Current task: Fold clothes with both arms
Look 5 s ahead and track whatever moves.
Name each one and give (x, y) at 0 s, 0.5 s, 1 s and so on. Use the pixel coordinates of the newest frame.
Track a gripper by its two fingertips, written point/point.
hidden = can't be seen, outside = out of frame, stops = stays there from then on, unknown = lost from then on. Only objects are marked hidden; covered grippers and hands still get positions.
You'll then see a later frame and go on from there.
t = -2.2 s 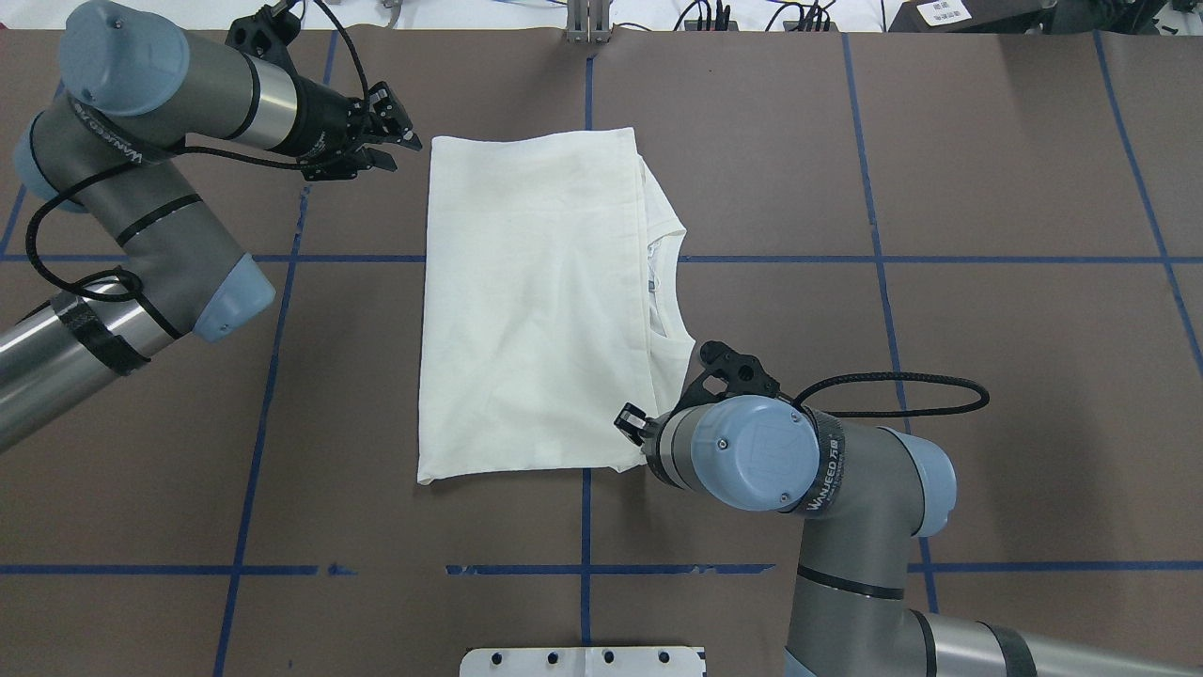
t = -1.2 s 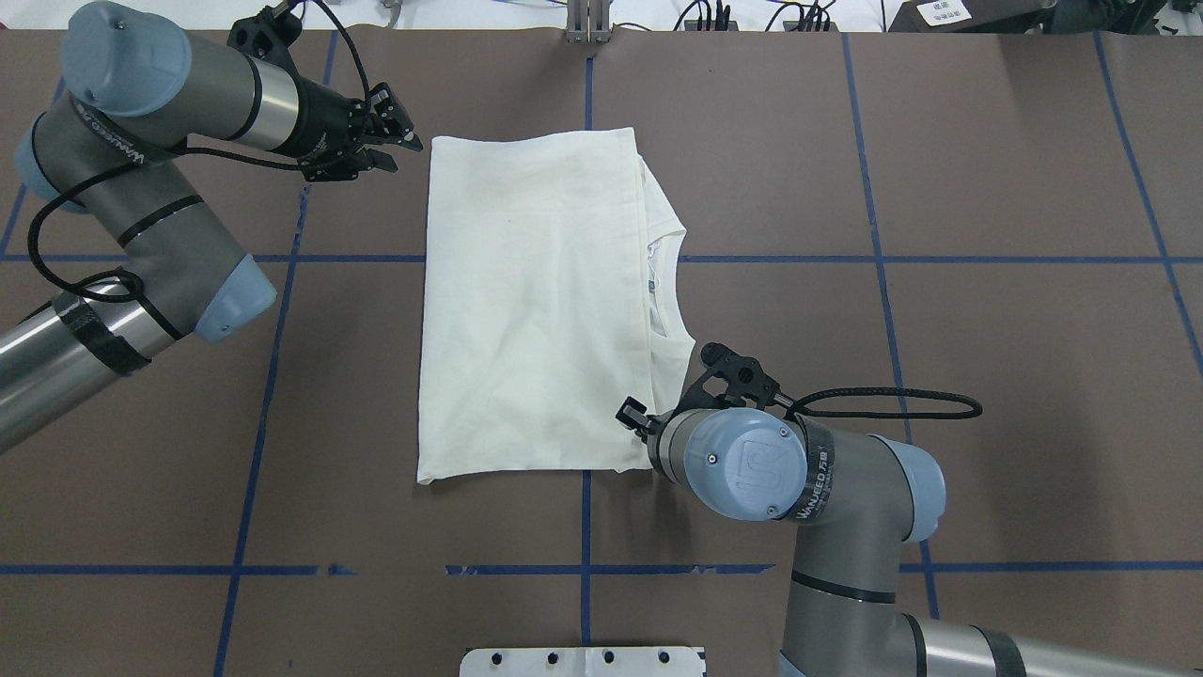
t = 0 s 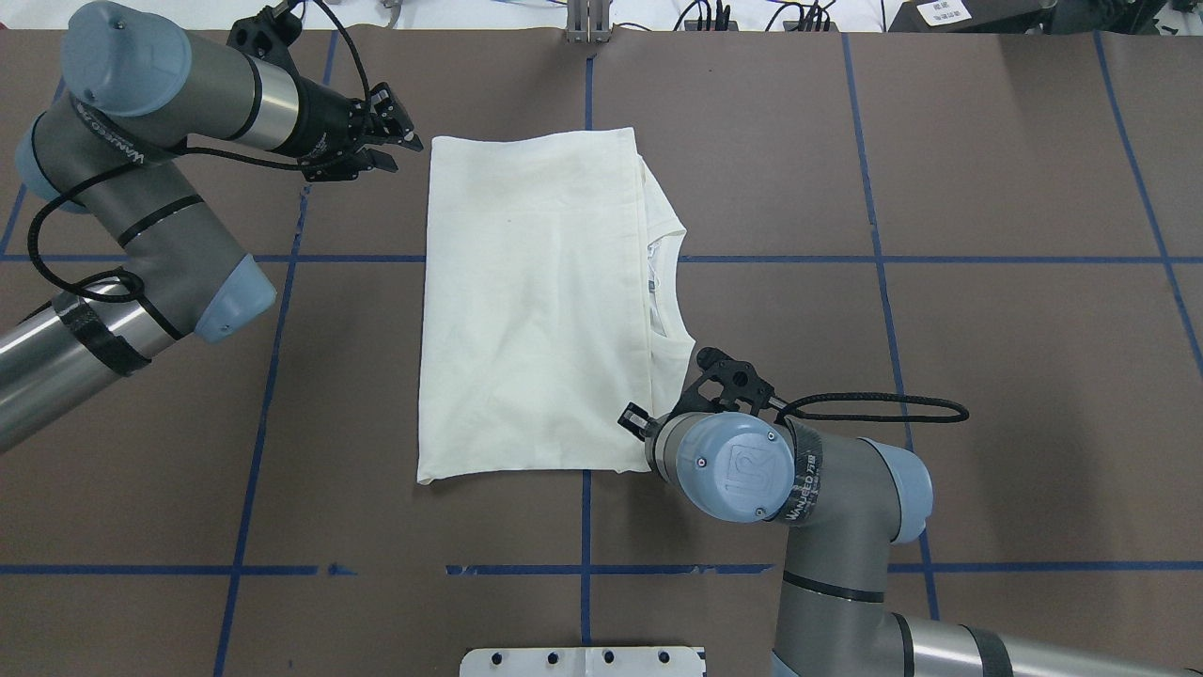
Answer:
white T-shirt: (545, 305) (545, 305) (552, 312) (559, 320) (567, 328) (568, 329) (568, 329) (568, 329) (569, 332) (575, 365) (584, 385)
robot's left gripper: (398, 162)/(421, 143) (398, 162)/(421, 143) (409, 178)/(433, 156) (448, 365)/(479, 339) (439, 468)/(472, 440) (429, 490)/(462, 463) (435, 510)/(467, 484) (439, 509)/(462, 491) (454, 504)/(455, 503) (464, 518)/(466, 517) (457, 479)/(459, 477)
robot's right gripper: (656, 439)/(657, 440) (654, 433)/(655, 433) (672, 439)/(673, 440) (681, 453)/(682, 454) (678, 460)/(679, 461) (677, 460)/(678, 461) (676, 460)/(678, 461) (676, 459)/(677, 460) (675, 459)/(676, 460) (701, 485)/(702, 486) (721, 446)/(722, 447)

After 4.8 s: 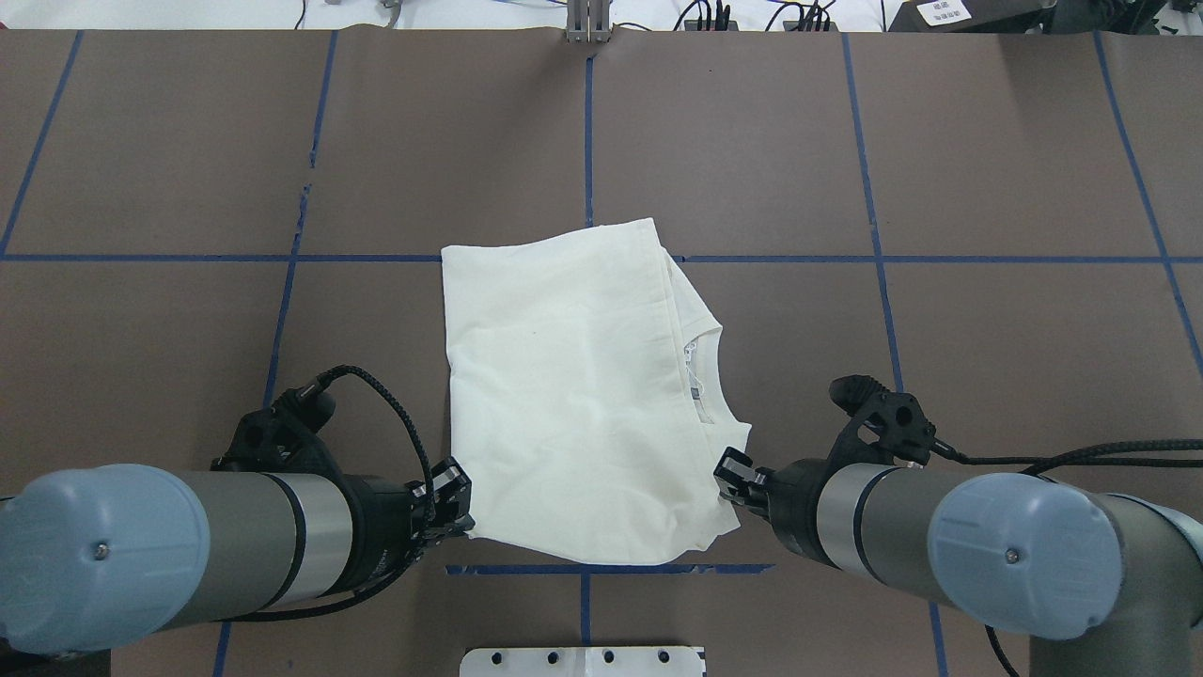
white T-shirt: (583, 397) (586, 366) (588, 337) (584, 324) (579, 310) (575, 297) stops
robot's left gripper: (465, 515)/(467, 513) (450, 428)/(452, 426) (459, 350)/(460, 348) (457, 299)/(458, 298) (455, 263)/(457, 262) (453, 244)/(454, 243) (426, 248)/(441, 238) (440, 332)/(441, 331) (475, 350)/(475, 350) (498, 373)/(499, 373) (514, 408)/(514, 408)
robot's right gripper: (726, 486)/(727, 487) (697, 358)/(699, 359) (673, 283)/(674, 284) (650, 242)/(651, 243) (640, 215)/(641, 215) stops

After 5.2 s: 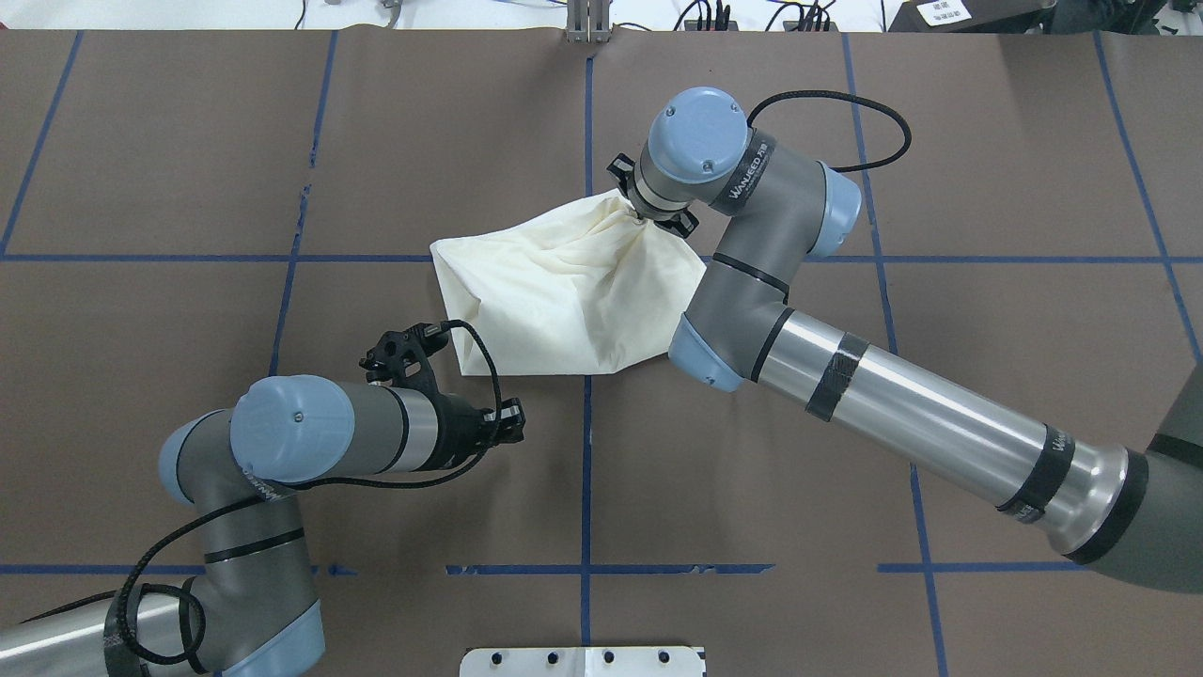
white T-shirt: (571, 293) (571, 293) (572, 293) (573, 290) (573, 290) (572, 290) (574, 292) (584, 302) (591, 305) stops
robot's left gripper: (519, 430)/(520, 430) (462, 419)/(463, 418) (472, 342)/(472, 342) (471, 322)/(472, 322) (490, 313)/(491, 312) (498, 325)/(498, 325) (515, 367)/(516, 367) (533, 414)/(533, 414) (523, 439)/(524, 439) (522, 407)/(522, 407) (548, 370)/(548, 369)
robot's right gripper: (642, 211)/(643, 212) (643, 211)/(644, 211) (644, 210)/(645, 211) (645, 208)/(646, 209) (646, 206)/(647, 207) (646, 205)/(647, 206) (646, 205)/(647, 206) (650, 209)/(651, 210) (653, 209)/(654, 210) (652, 182)/(673, 201) (660, 136)/(710, 178)

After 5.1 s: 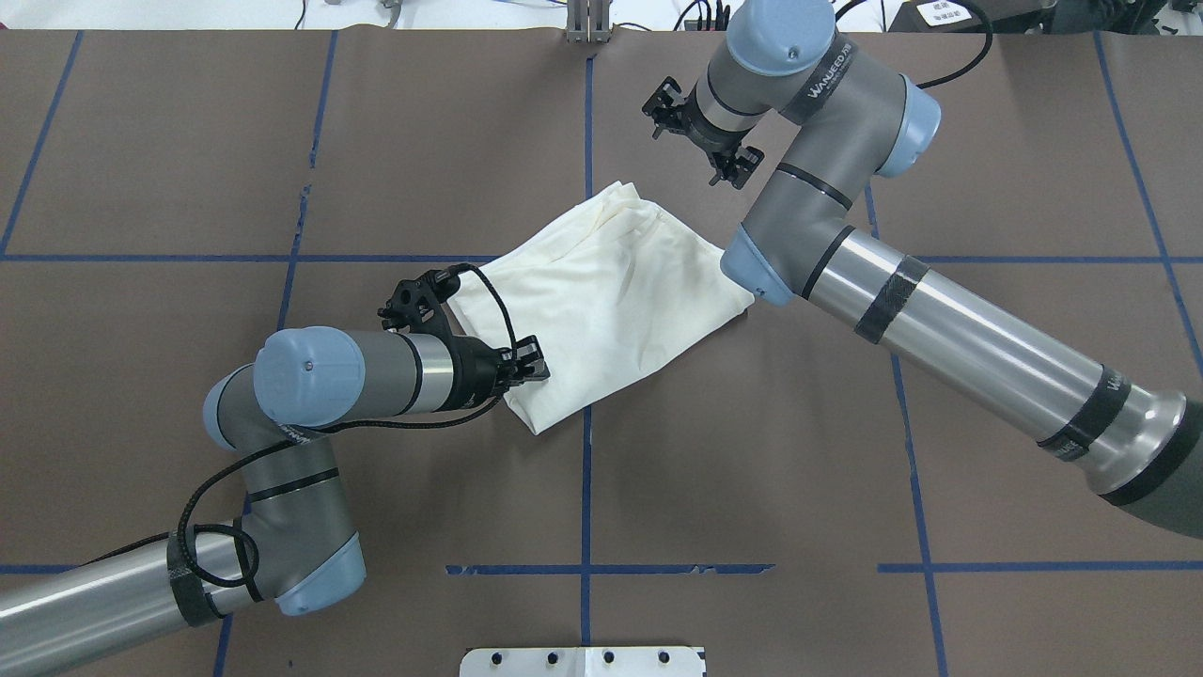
robot's left gripper: (547, 370)/(548, 370) (521, 375)/(522, 375) (498, 356)/(498, 356) (411, 292)/(411, 292) (204, 225)/(204, 225) outside outside outside outside outside outside
robot's right gripper: (661, 136)/(712, 178) (662, 136)/(714, 178) (629, 171)/(683, 211) (616, 207)/(673, 244) (754, 203)/(822, 226) (997, 210)/(1076, 211) outside outside outside outside outside

